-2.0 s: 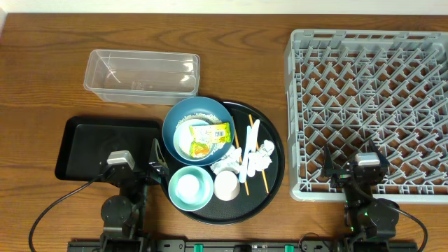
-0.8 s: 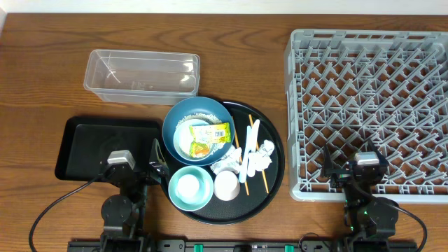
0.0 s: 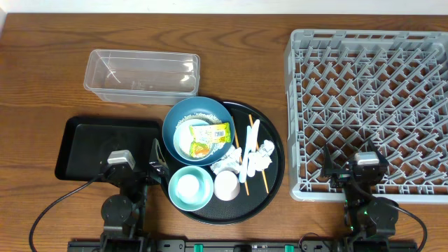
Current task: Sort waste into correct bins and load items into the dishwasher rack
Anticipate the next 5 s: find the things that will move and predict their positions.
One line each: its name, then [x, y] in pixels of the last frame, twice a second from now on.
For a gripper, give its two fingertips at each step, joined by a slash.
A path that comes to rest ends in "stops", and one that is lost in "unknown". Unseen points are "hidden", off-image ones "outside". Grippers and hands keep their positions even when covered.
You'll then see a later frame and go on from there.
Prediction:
robot's left gripper: [120, 146]/[155, 141] [121, 150]/[155, 145] [120, 151]/[154, 145] [122, 148]/[158, 141] [123, 151]/[158, 143] [123, 151]/[158, 143] [122, 153]/[158, 144] [128, 146]/[161, 132] [147, 127]/[177, 118] [182, 130]/[211, 128] [200, 137]/[211, 137]
robot's right gripper: [327, 144]/[367, 141] [327, 144]/[367, 142] [333, 140]/[373, 139] [334, 125]/[374, 123] [322, 122]/[360, 116] [321, 122]/[358, 116] [322, 119]/[356, 114] [307, 118]/[343, 110] [312, 115]/[350, 112] [312, 119]/[350, 117] [312, 119]/[350, 117]

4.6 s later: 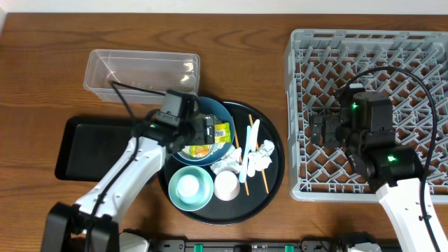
yellow snack wrapper: [209, 138] [207, 134] [206, 132] [205, 133] [205, 132] [204, 132] [162, 59] [162, 69] [164, 81] stops
robot's left gripper: [186, 131]/[214, 130] [202, 136]/[210, 136] [205, 134]/[206, 134] [189, 122]/[210, 122] [195, 128]/[202, 128] [198, 125]/[198, 125] [153, 64]/[153, 64] [148, 66]/[159, 63] [177, 92]/[193, 89] [223, 136]/[239, 140] [228, 157]/[244, 162]
robot's right gripper: [312, 119]/[350, 117] [312, 119]/[350, 117] [312, 120]/[350, 119] [312, 121]/[350, 120] [312, 123]/[350, 121] [312, 123]/[350, 122] [312, 123]/[350, 122] [312, 123]/[350, 122] [312, 123]/[350, 122] [311, 132]/[348, 130] [311, 135]/[349, 133]

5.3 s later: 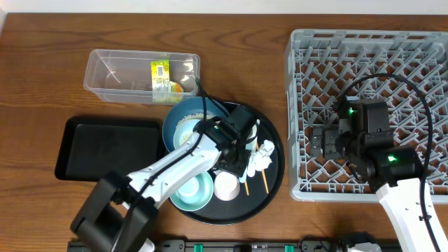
crumpled white napkin: [227, 161] hidden hidden hidden hidden [152, 87] stops
crumpled white napkin: [261, 157] [261, 157] [261, 157] [261, 157] [261, 157] [261, 157] [261, 157] [257, 149] [237, 110] [173, 63] [136, 78]
robot's left gripper: [227, 163]/[243, 169] [234, 168]/[234, 168] [238, 154]/[239, 154] [186, 81]/[186, 81] [148, 71]/[164, 67] [194, 101]/[215, 100] [242, 144]/[264, 151] [256, 164]/[260, 166] [242, 139]/[243, 139] [161, 58]/[161, 58] [139, 63]/[152, 59]

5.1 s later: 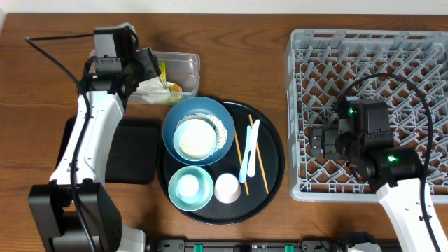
pale pink cup: [227, 188] [227, 188] [227, 188] [227, 188] [227, 188] [227, 188] [228, 188] [228, 187] [236, 179] [273, 141] [326, 110]
robot's left gripper: [136, 65]/[156, 59] [122, 121]/[152, 111] [98, 147]/[129, 129] [97, 151]/[128, 132] stops
robot's right gripper: [311, 136]/[348, 134] [305, 134]/[341, 132] [265, 135]/[298, 122] [221, 177]/[243, 155] [217, 187]/[238, 166] [215, 193]/[235, 173] [218, 189]/[235, 174] [219, 187]/[234, 174] [221, 187]/[235, 175] [230, 154]/[248, 144] [330, 95]/[352, 98]

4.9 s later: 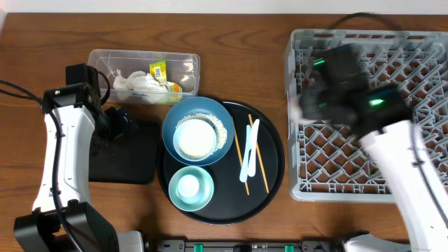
pale pink cup: [303, 110] [418, 111] hidden hidden hidden [440, 143] stops
light blue cup: [189, 188] [189, 188] [189, 188] [189, 188] [189, 188] [189, 188] [189, 188] [189, 188] [189, 188] [189, 188] [190, 174]
robot's right gripper: [304, 101]/[326, 101] [427, 97]/[447, 109] outside outside outside [351, 74]/[387, 79] [227, 131]/[253, 111] [187, 185]/[205, 156] [180, 200]/[196, 169] [184, 193]/[195, 173] [186, 188]/[195, 173]

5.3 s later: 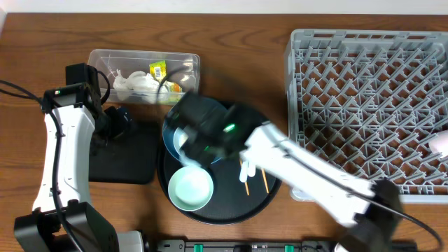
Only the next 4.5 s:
light blue cup: [192, 155] [296, 76] [389, 78] [436, 95] [433, 112] [432, 112] [431, 114] [431, 116] [433, 116] [432, 120]
robot's right gripper: [191, 153]/[202, 138] [302, 71]/[321, 66] [419, 60]/[441, 66] [445, 88]/outside [440, 98]/outside [435, 104]/outside [436, 104]/outside [435, 107]/outside [438, 106]/outside [439, 107]/outside

